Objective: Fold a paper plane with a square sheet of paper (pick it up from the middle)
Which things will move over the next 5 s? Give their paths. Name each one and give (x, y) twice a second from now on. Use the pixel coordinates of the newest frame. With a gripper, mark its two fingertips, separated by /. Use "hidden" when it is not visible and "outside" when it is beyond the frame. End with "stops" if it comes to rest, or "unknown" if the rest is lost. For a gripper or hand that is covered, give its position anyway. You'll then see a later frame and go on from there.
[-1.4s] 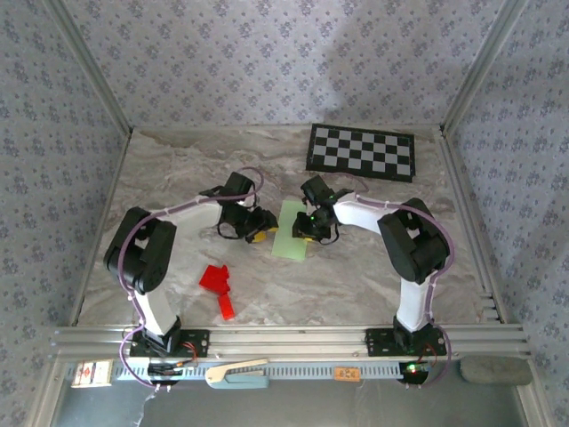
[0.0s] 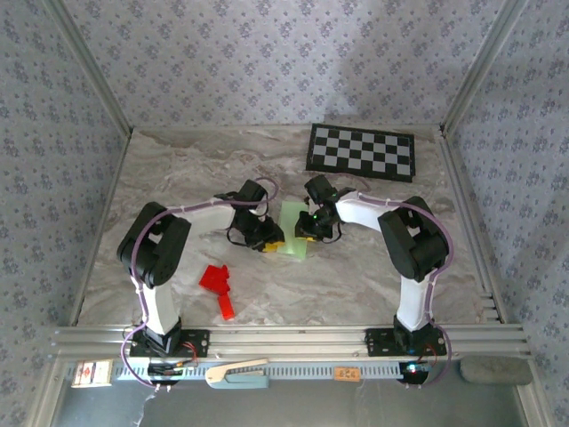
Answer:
robot's left gripper: (277, 248)/(283, 244) (278, 239)/(290, 231) (271, 232)/(280, 225) (271, 237)/(281, 229) (274, 234)/(283, 228) (276, 236)/(284, 231) (278, 244)/(284, 239) (278, 240)/(284, 235) (279, 236)/(285, 231) (282, 231)/(287, 227) (283, 229)/(283, 228)

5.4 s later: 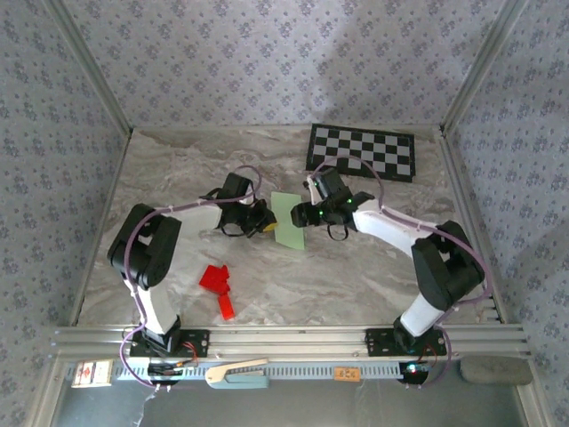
light green paper: (288, 220) (282, 219) (281, 219) (281, 219) (281, 219) (279, 224) (276, 232) stops
robot's left gripper: (276, 224)/(276, 224) (273, 225)/(273, 225) (274, 225)/(274, 225) (273, 225)/(274, 225) (274, 225)/(274, 225) (255, 221)/(262, 212) (270, 215)/(276, 210) (270, 224)/(273, 222) stops
robot's right gripper: (296, 217)/(313, 214) (278, 243)/(290, 229) (278, 243)/(289, 229) (284, 239)/(290, 231) (283, 239)/(286, 236) (280, 246)/(280, 246) (275, 253)/(275, 253) (278, 248)/(278, 248) (282, 245)/(282, 245) stops

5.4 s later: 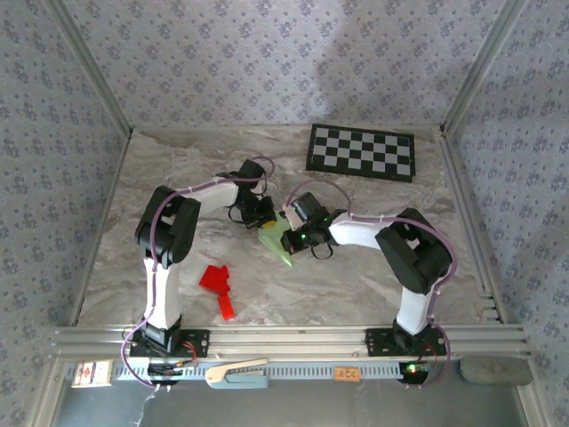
robot's left gripper: (273, 224)/(274, 224) (273, 225)/(274, 224) (273, 225)/(274, 224) (261, 217)/(265, 215) (260, 225)/(262, 222) (274, 235)/(275, 234) (273, 241)/(274, 240) stops
robot's right gripper: (284, 245)/(285, 245) (285, 246)/(285, 246) (285, 246)/(285, 246) (285, 246)/(285, 246) (285, 245)/(286, 245) (285, 245)/(286, 245) (286, 245)/(286, 245) (286, 245)/(286, 245) (286, 245)/(286, 245) (287, 235)/(292, 234) (282, 245)/(283, 245)

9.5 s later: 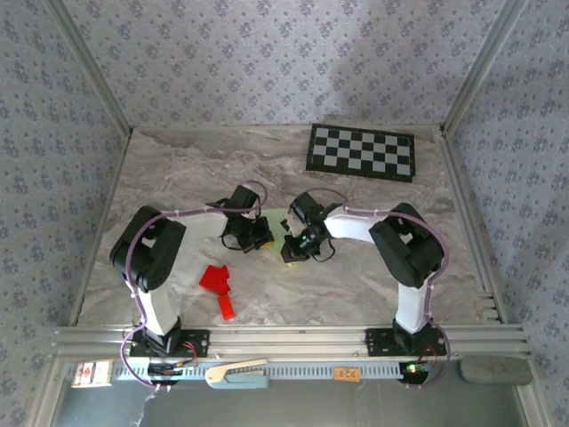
robot's left gripper: (270, 243)/(271, 243) (271, 243)/(271, 243) (271, 243)/(272, 242) (276, 244)/(277, 243) (274, 246)/(274, 246) (267, 241)/(268, 241) (256, 234)/(258, 234) (269, 231)/(270, 230) (278, 243)/(279, 242) (276, 246)/(277, 246) (265, 239)/(266, 239)

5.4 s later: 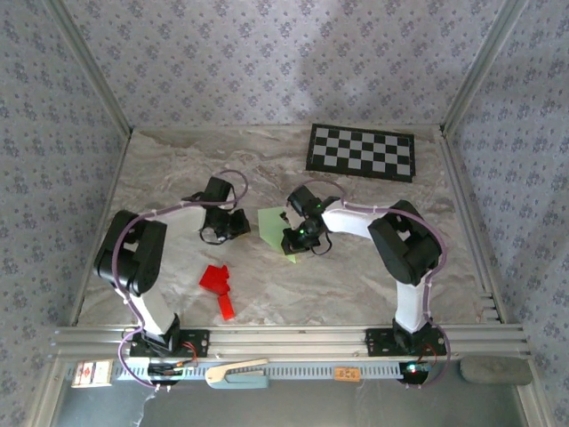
robot's left gripper: (247, 232)/(249, 232) (246, 234)/(253, 228) (261, 237)/(267, 231) (264, 240)/(269, 234) (270, 238)/(274, 234) (272, 237)/(273, 236) (272, 232)/(273, 231) (272, 230)/(273, 229) (271, 232)/(273, 230) (270, 232)/(272, 230) (250, 220)/(255, 213)
robot's right gripper: (287, 252)/(288, 252) (286, 243)/(290, 242) (291, 242)/(295, 241) (291, 241)/(295, 241) (291, 241)/(295, 241) (290, 234)/(299, 234) (292, 239)/(304, 233) (281, 245)/(293, 237) (285, 246)/(295, 239) (288, 244)/(292, 241) (287, 244)/(288, 243)

